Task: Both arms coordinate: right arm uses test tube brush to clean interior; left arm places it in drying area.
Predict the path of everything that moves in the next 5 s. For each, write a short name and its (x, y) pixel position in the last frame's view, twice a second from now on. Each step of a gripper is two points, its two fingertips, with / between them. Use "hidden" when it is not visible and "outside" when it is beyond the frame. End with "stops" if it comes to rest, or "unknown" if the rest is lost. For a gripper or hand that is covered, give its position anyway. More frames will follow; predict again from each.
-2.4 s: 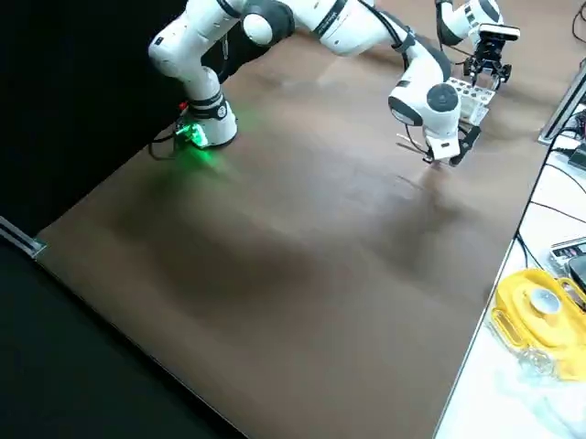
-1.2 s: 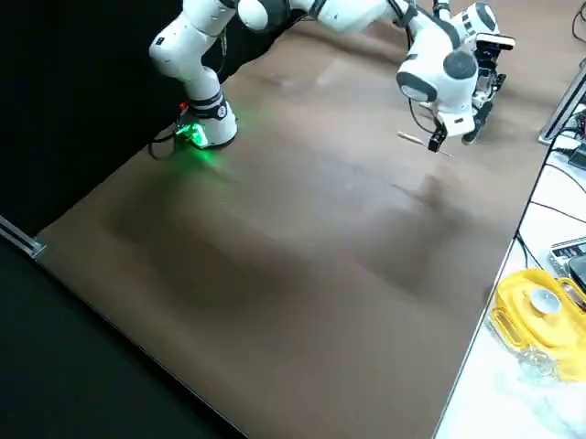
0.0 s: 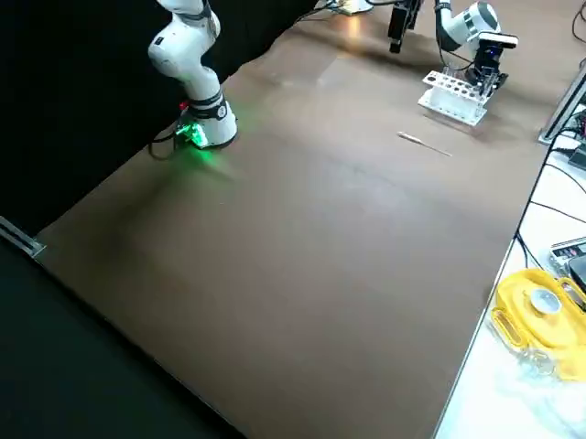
clear glass test tube: (483, 92) (498, 76) (514, 59) (529, 43) (532, 43) (528, 44) (517, 35) (505, 19) (508, 23) (520, 30) (531, 36)
left gripper: (395, 51)/(410, 28) (391, 52)/(407, 30) (387, 54)/(405, 31) (384, 55)/(402, 32) (383, 56)/(401, 32) (385, 54)/(402, 31) (388, 51)/(404, 28) (390, 47)/(406, 23) (392, 44)/(407, 22) stops
right gripper: (478, 93)/(484, 95) (494, 77)/(501, 79) (510, 61)/(517, 63) (525, 47)/(533, 47) (528, 48)/(537, 46) (523, 49)/(527, 43) (512, 39)/(517, 33) (501, 21)/(509, 19) (504, 19)/(513, 20) (517, 26)/(526, 27) (528, 32)/(536, 35)

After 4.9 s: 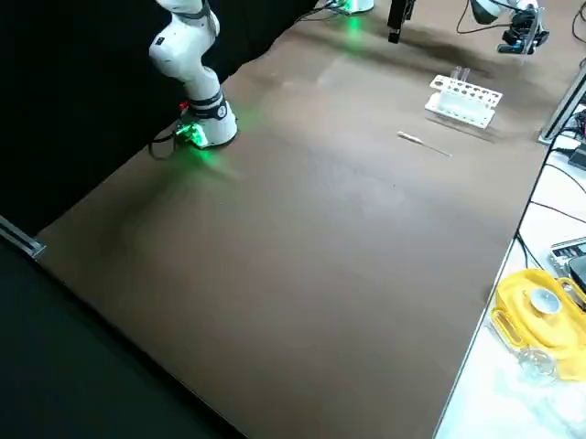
clear glass test tube: (531, 36) (528, 41) (524, 47) (519, 51) (509, 53) (501, 55) (494, 58) (488, 61) (482, 66) (491, 60) (497, 57)
right gripper: (528, 31)/(537, 34) (525, 37)/(533, 39) (521, 42)/(530, 45) (516, 47)/(524, 49) (507, 49)/(515, 51) (498, 52)/(507, 53) (491, 54)/(500, 56) (484, 57)/(493, 59) (478, 62)/(487, 64) (487, 57)/(496, 59) (493, 53)/(502, 55)

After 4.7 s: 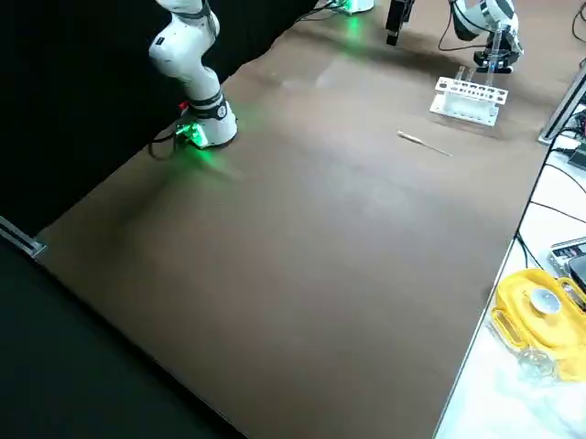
clear glass test tube: (494, 59) (499, 56) (504, 53) (505, 55) (506, 58) (508, 60) (509, 61) stops
right gripper: (490, 55)/(499, 57) (495, 52)/(504, 54) (500, 49)/(509, 51) (502, 51)/(511, 53) (502, 53)/(512, 55) (505, 55)/(514, 57) (505, 57)/(514, 59) stops

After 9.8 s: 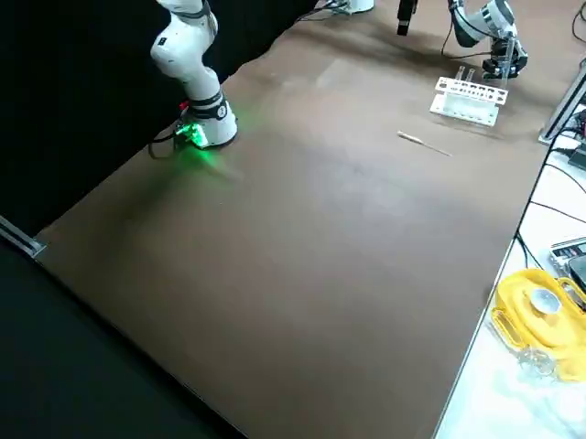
clear glass test tube: (508, 63) (507, 64) (506, 65) (505, 66) (504, 69) (503, 78) (502, 85) stops
left gripper: (402, 35)/(413, 14) (402, 35)/(413, 14) (402, 35)/(413, 14) (402, 35)/(413, 14) (402, 35)/(413, 14) (402, 35)/(413, 14) (402, 35)/(413, 14) (401, 35)/(413, 14) (398, 40)/(411, 19) (392, 48)/(406, 26) (381, 54)/(396, 31)
right gripper: (504, 59)/(514, 61) (504, 60)/(513, 62) (503, 61)/(512, 63) (502, 63)/(511, 65) (500, 64)/(510, 66) (497, 67)/(513, 69) (495, 67)/(518, 70) (501, 55)/(538, 52) (511, 35)/(551, 29) (521, 13)/(558, 8) outside

